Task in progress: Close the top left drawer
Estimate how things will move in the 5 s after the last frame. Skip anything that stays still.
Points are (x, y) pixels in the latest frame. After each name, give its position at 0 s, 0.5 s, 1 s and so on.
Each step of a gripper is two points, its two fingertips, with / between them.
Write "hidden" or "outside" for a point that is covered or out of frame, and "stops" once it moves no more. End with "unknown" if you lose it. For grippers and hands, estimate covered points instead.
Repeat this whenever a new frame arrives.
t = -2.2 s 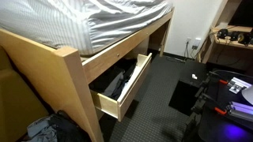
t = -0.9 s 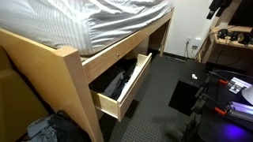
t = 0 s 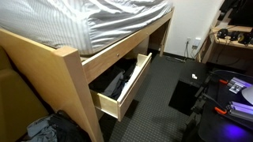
gripper: (229, 18)/(220, 20) (223, 41)/(214, 46) (197, 57)/(188, 63) (179, 59)/(169, 65) (178, 60)/(166, 65) (176, 65)/(164, 66) (178, 67)/(166, 68) (181, 75)/(169, 73) (178, 82)/(167, 78) (177, 82)/(166, 78) (168, 94)/(156, 89)

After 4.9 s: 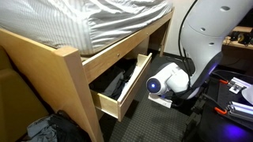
light wooden drawer: (120, 86) (120, 86) (120, 86) (120, 86) (120, 86) (120, 86) (119, 85) (119, 85) (117, 84) (114, 83) (112, 82)
gripper: (172, 89)/(160, 85) (166, 95)/(153, 90) (165, 94)/(153, 88) (160, 90)/(152, 81) (159, 91)/(151, 82) (148, 97)/(139, 89) (152, 92)/(142, 85) (151, 92)/(142, 84) (139, 81)/(130, 73) (136, 69)/(127, 60) (138, 79)/(128, 70)

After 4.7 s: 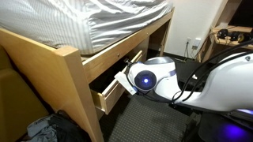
gripper: (136, 72)/(127, 63) (138, 84)/(128, 75) (138, 85)/(128, 77) (145, 106)/(134, 99) (146, 108)/(135, 102) (146, 98)/(137, 89) (148, 97)/(140, 87) (150, 83)/(146, 70) (147, 84)/(144, 71) (125, 93)/(123, 79) (121, 96)/(119, 82)

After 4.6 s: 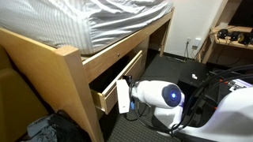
gripper: (123, 95)/(121, 81) (121, 99)/(119, 84) (123, 87)/(124, 73) (124, 72)/(128, 58) (120, 82)/(124, 67) (116, 99)/(121, 83) (119, 112)/(122, 95) (123, 116)/(126, 99) (128, 107)/(131, 93) (121, 88)/(128, 76) (106, 89)/(116, 78)

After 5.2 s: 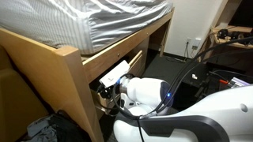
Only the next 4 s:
light wooden drawer: (112, 82) (112, 82) (112, 82) (112, 82) (112, 82) (110, 81) (105, 78) stops
gripper: (102, 89)/(113, 79) (97, 107)/(109, 94) (100, 115)/(111, 101) (99, 115)/(111, 101) (108, 108)/(118, 95) (106, 93)/(117, 86) (94, 93)/(108, 90) (104, 97)/(117, 92) (130, 94)/(140, 87)

